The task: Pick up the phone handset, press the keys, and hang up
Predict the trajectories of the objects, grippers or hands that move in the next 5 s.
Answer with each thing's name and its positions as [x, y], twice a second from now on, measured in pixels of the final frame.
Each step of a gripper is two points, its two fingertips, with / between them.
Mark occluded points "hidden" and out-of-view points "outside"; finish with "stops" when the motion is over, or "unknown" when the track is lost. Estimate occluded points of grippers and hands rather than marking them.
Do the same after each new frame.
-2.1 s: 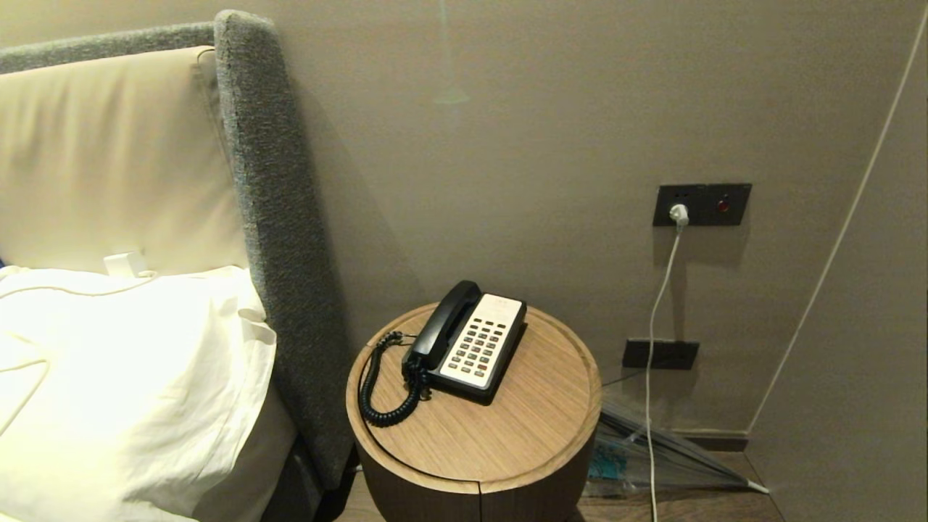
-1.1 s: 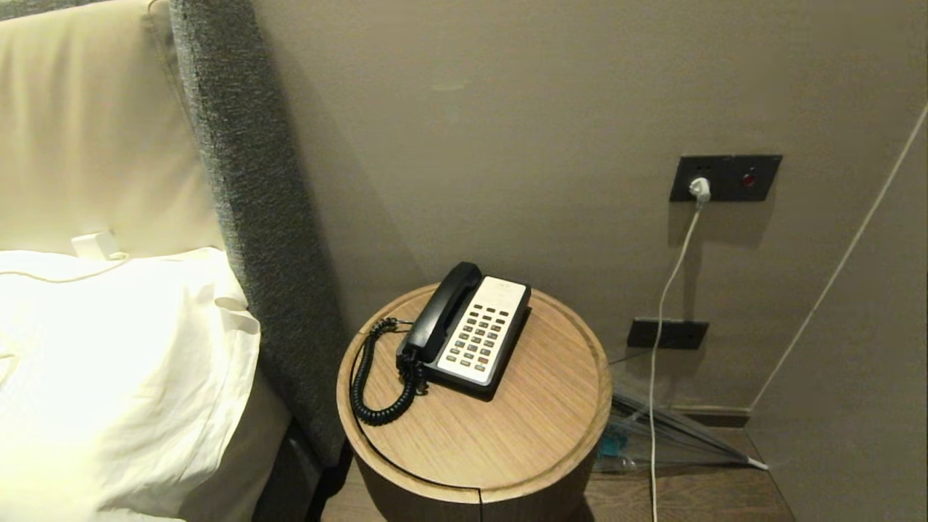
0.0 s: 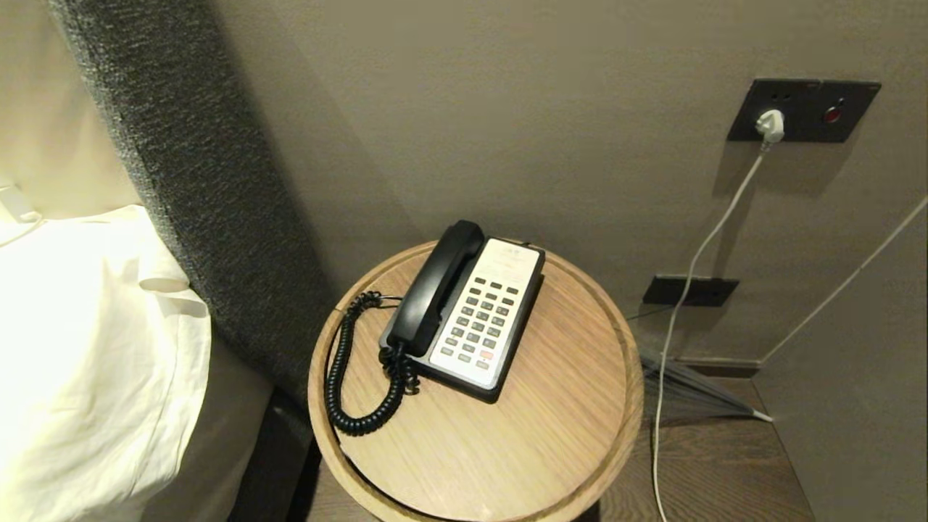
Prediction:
robot's left gripper: outside outside outside outside outside outside [217, 194]/[221, 194] [328, 252]/[333, 253] [361, 255]/[419, 276] [373, 250]/[448, 290] [372, 258]/[451, 302]

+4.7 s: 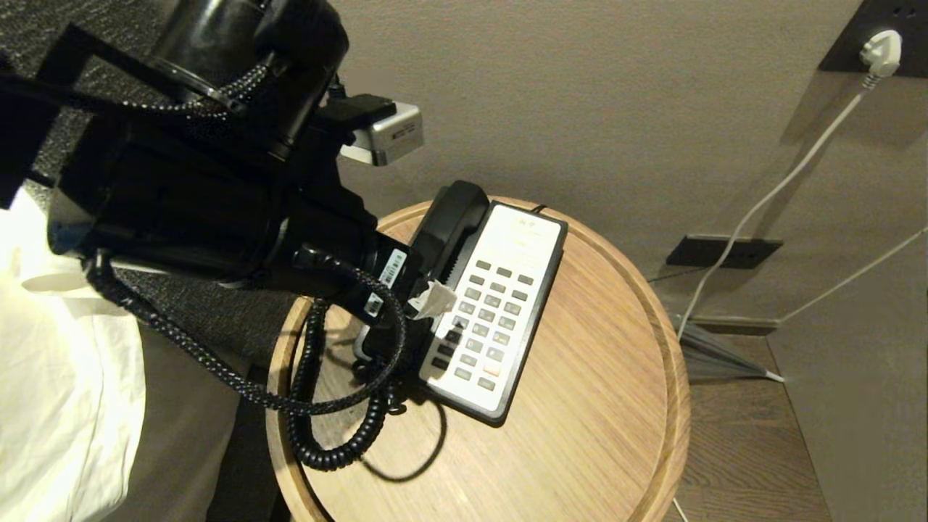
black phone handset: [426, 274] [426, 274] [424, 273] [419, 269] [389, 243] [317, 210] [234, 228] [150, 245] [113, 263] [97, 268] [93, 274]
robot's left gripper: [374, 254]/[451, 296] [376, 253]/[455, 297] [382, 261]/[439, 292] [395, 269]/[425, 284] [385, 227]/[418, 240] [276, 180]/[312, 171] [201, 259]/[215, 224] [126, 240]/[111, 196] [118, 274]/[94, 236] [97, 277]/[65, 239] [94, 278]/[60, 240]

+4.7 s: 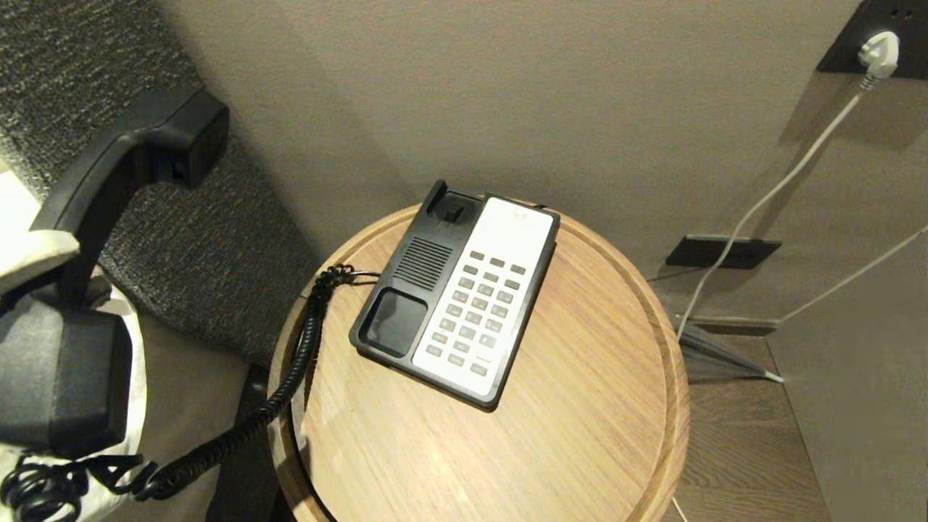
black phone handset: [91, 268] [95, 277] [98, 286] [102, 293] [106, 300] [108, 306] [110, 311] [109, 315] [110, 319] stops
robot's left gripper: [93, 276]/[60, 237] [94, 280]/[61, 242] [97, 289]/[65, 253] [107, 301]/[78, 267] [111, 307]/[84, 274] [112, 311]/[83, 279] [114, 315]/[87, 284] [113, 319]/[86, 288] [114, 322]/[86, 292] [110, 325]/[81, 295] [112, 327]/[83, 299]
robot's right gripper: outside [806, 268]/[808, 268] [600, 243]/[602, 243] [531, 259]/[533, 260] [515, 285]/[517, 285] [511, 293]/[513, 293] [511, 297]/[513, 297] [511, 311]/[513, 311] [515, 311]/[517, 311] [519, 303]/[521, 303] [510, 313]/[512, 313]

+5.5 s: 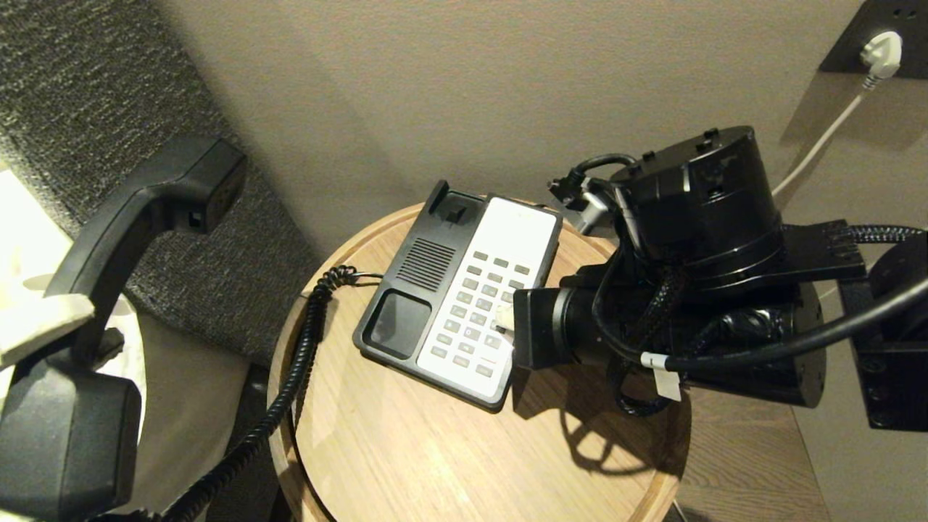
black phone handset: [103, 325] [101, 327] [99, 329] [94, 332] [93, 334] [94, 336] [97, 341] [93, 343] [94, 350] stops
robot's left gripper: [107, 327]/[77, 298] [103, 332]/[72, 304] [103, 333]/[72, 305] [100, 334]/[67, 307] [100, 337]/[67, 309] [101, 338]/[68, 311] [104, 341]/[72, 315] [99, 344]/[64, 318] [102, 349]/[68, 324] stops
robot's right gripper: [506, 319]/[508, 319] [507, 320]/[509, 320] [482, 295]/[484, 295] [491, 329]/[493, 328] [498, 336]/[500, 336] [500, 342]/[502, 341] [503, 345]/[505, 345] [498, 327]/[500, 327] [490, 351]/[492, 351] [492, 369]/[494, 369] [487, 370]/[489, 369]

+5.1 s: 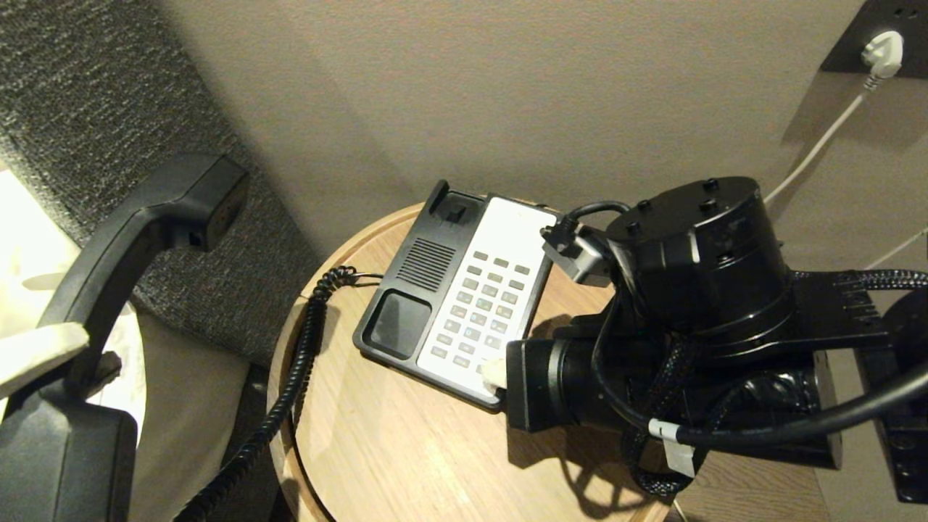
black phone handset: [97, 352] [99, 356] [102, 360] [102, 360] [102, 361] [103, 364] [106, 373] stops
robot's left gripper: [105, 351]/[72, 327] [108, 355]/[77, 331] [109, 356]/[78, 333] [109, 356]/[77, 333] [111, 358]/[80, 336] [111, 359]/[80, 336] [116, 367]/[86, 346] [114, 367]/[84, 346] [116, 369]/[86, 348] [116, 369]/[87, 348] [110, 368]/[79, 347]
robot's right gripper: [486, 370]/[488, 370] [484, 375]/[486, 374] [482, 369]/[484, 369] [482, 359]/[484, 358] [501, 358]/[503, 358] [530, 340]/[532, 340] [499, 351]/[501, 351] [487, 358]/[490, 358] [486, 357]/[488, 357] [481, 364]/[483, 364] [481, 366]/[483, 366]

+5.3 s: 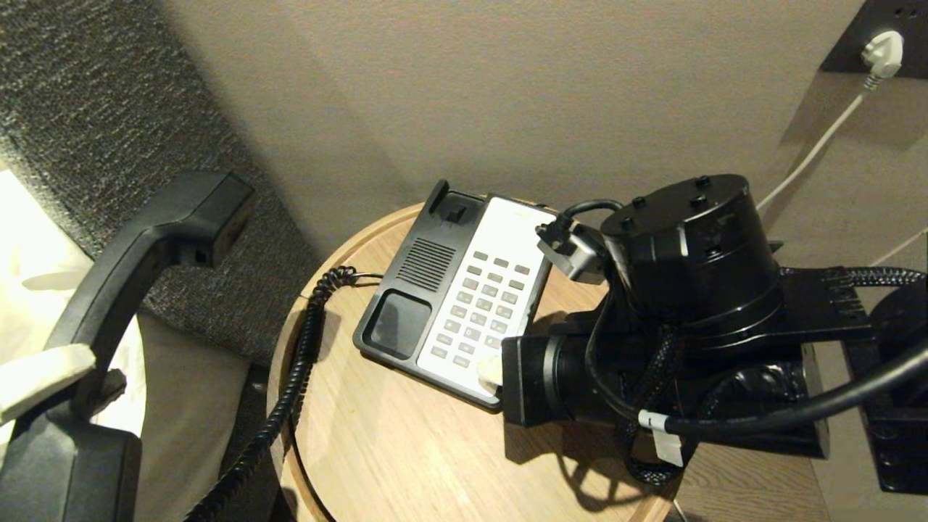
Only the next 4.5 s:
robot's left gripper: [110, 368]/[79, 348] [105, 368]/[72, 347] [105, 369]/[71, 349] [103, 369]/[69, 349] [99, 370]/[64, 349] [99, 370]/[63, 349] [99, 370]/[63, 350] [100, 370]/[64, 350] [100, 371]/[64, 351] [91, 369]/[52, 349]
robot's right gripper: [481, 368]/[483, 368] [480, 369]/[483, 369] [481, 374]/[483, 373] [477, 360]/[479, 360] [482, 360]/[484, 360] [480, 365]/[482, 365] [485, 364]/[487, 364] [491, 366]/[493, 365] [493, 357]/[494, 357] [494, 333]/[496, 333]

